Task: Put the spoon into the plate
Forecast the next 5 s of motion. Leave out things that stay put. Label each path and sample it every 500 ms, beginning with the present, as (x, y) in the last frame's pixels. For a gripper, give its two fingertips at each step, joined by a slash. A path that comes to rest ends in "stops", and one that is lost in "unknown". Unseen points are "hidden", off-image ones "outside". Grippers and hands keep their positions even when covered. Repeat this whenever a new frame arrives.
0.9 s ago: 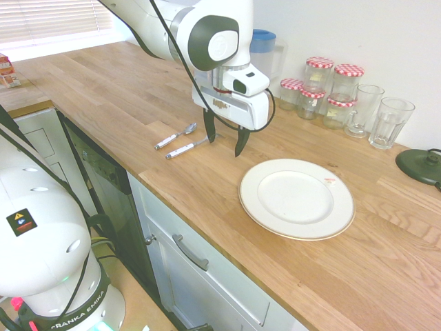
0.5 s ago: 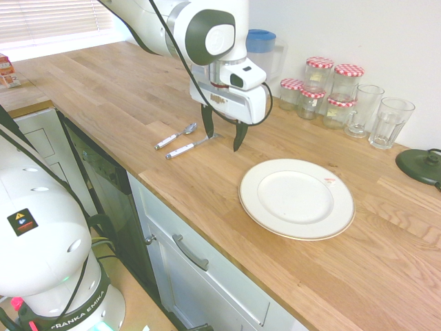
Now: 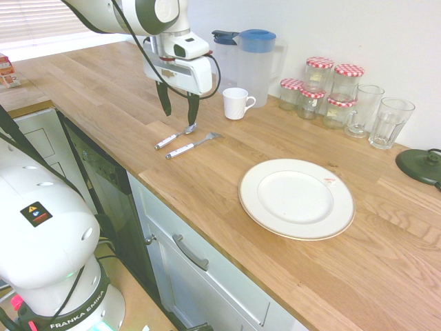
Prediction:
spoon with white handle: (176, 137) (176, 137) (176, 137) (176, 137) (175, 137) (174, 137) (182, 120) (210, 126) (250, 153) (283, 178) (296, 191)
robot gripper: (168, 116)/(191, 126) (153, 126)/(173, 135) (154, 133)/(173, 143) (157, 137)/(172, 145) (162, 139)/(170, 144) (163, 139)/(168, 143) (171, 123)/(177, 127) (200, 130)/(205, 133) (239, 157)/(244, 162) (271, 182)/(277, 187) (284, 195)/(289, 200)

